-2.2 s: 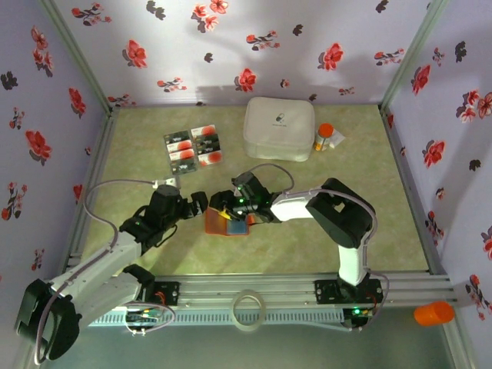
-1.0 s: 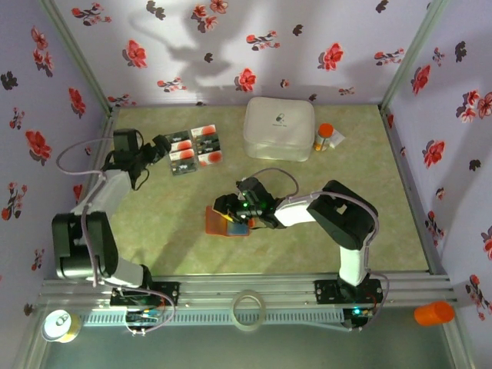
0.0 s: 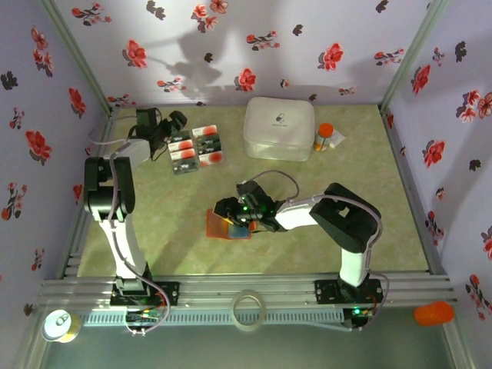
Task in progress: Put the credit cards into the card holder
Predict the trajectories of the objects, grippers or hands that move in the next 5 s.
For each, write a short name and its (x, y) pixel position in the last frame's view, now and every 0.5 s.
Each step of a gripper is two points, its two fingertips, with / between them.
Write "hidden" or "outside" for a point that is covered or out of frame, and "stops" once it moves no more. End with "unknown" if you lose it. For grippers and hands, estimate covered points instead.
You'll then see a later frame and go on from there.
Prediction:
orange card holder: (230, 224) (230, 225) (230, 225) (224, 222) (220, 219) (222, 216) stops
clear display stand with cards: (194, 150) (207, 150) (218, 150) stops
red and white credit card: (211, 158) (223, 159) (232, 160) stops
robot's left gripper: (167, 135)/(183, 120) (186, 132)/(202, 118) (188, 132)/(204, 118) (166, 145)/(183, 129) (162, 194)/(181, 179) (172, 214)/(196, 205) (177, 220)/(203, 216) (175, 220)/(201, 217) (174, 221)/(201, 218) (175, 214)/(202, 211) (178, 221)/(204, 218)
robot's right gripper: (215, 212)/(223, 217) (215, 212)/(223, 217) (215, 212)/(223, 217) (205, 209)/(214, 214) (206, 205)/(215, 209) (208, 202)/(216, 207) stops

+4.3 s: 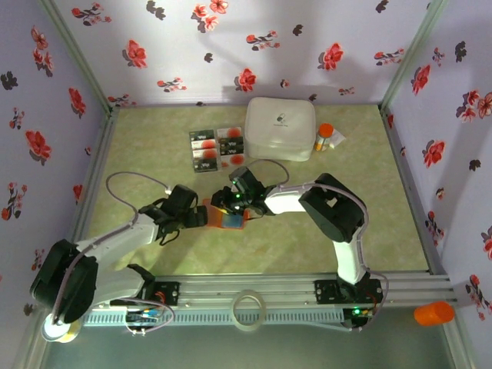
robot's right gripper: (212, 204)/(218, 207) (210, 203)/(216, 206) (214, 193)/(221, 197) (234, 149)/(245, 149) (232, 160)/(241, 155) (221, 162)/(231, 155) (225, 163)/(234, 155) (227, 159)/(236, 151) (229, 161)/(236, 153) (230, 164)/(235, 159) (230, 168)/(233, 165)

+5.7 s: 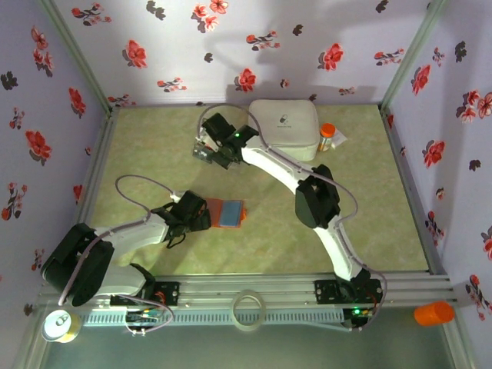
red and white credit card: hidden hidden hidden (222, 197) (223, 196) (224, 197) (224, 200) (224, 204) (224, 207) (221, 211) (221, 213)
robot's right gripper: (224, 153)/(225, 153) (232, 170)/(233, 170) (230, 194)/(231, 194) (223, 201)/(223, 201) (221, 207)/(222, 207) (229, 197)/(229, 197) (228, 201)/(228, 201) (229, 205)/(229, 205) (227, 207)/(227, 207) (225, 212)/(226, 212) (225, 214)/(226, 214)

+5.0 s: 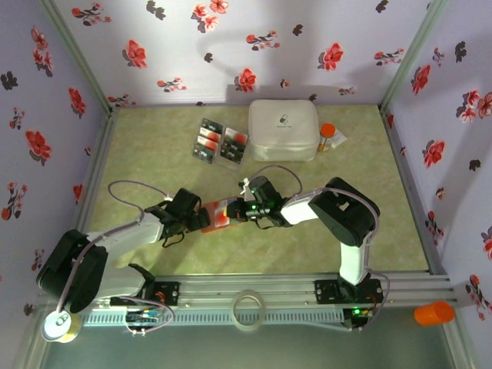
robot's right gripper: (225, 214)/(226, 214) (225, 213)/(225, 214) (224, 214)/(225, 214) (225, 214)/(225, 214) (225, 215)/(225, 215) (221, 214)/(227, 214) (231, 212)/(236, 212) (230, 210)/(233, 210) (220, 216)/(222, 216) stops

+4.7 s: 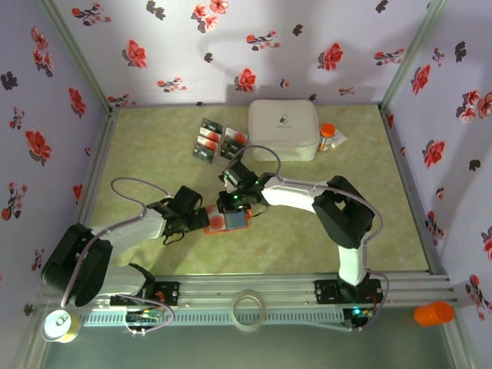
robot's left gripper: (177, 227)/(201, 219) (177, 227)/(201, 219) (177, 226)/(201, 219) (177, 226)/(202, 218) (177, 225)/(202, 217) (175, 220)/(200, 211) (175, 218)/(200, 210) (172, 202)/(197, 193) (165, 170)/(189, 160) (161, 167)/(185, 156) (161, 167)/(185, 156)
robot's right gripper: (220, 209)/(222, 209) (222, 215)/(224, 215) (219, 216)/(220, 216) (222, 207)/(230, 206) (245, 207)/(256, 206) (255, 213)/(256, 213) (257, 213)/(257, 213) (254, 217)/(263, 216) (270, 175)/(280, 176) (273, 160)/(282, 162) (277, 150)/(285, 153)

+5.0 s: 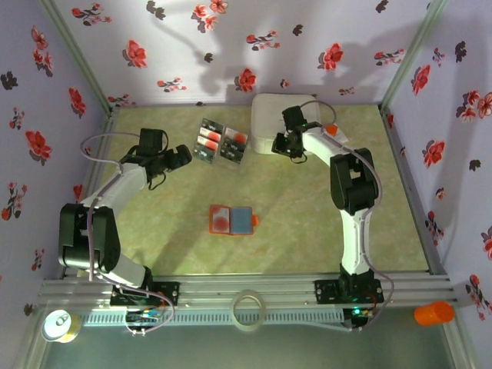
orange card holder: (232, 220) (232, 220) (232, 220) (232, 220) (232, 220) (232, 220) (232, 220) (232, 220) (232, 220) (236, 221) (243, 223)
clear display stand with cards: (220, 144) (220, 144) (220, 144) (222, 145) (234, 151) (247, 159) (250, 161) (254, 163) stops
robot's left gripper: (161, 167)/(185, 156) (164, 160)/(187, 149) (160, 140)/(181, 128) (164, 143)/(186, 133) (181, 149)/(203, 142) (196, 164)/(220, 159) (178, 164)/(203, 155) (179, 204)/(202, 193) (180, 208)/(202, 197) (190, 206)/(213, 197) (206, 211)/(230, 204)
robot's right gripper: (277, 150)/(285, 153) (279, 143)/(286, 146) (277, 141)/(286, 145) (298, 176)/(308, 180) (301, 190)/(311, 194) (299, 194)/(309, 198) (277, 208)/(288, 211) (258, 213)/(269, 214) (256, 213)/(261, 213) (261, 212)/(261, 212) (270, 218)/(271, 218)

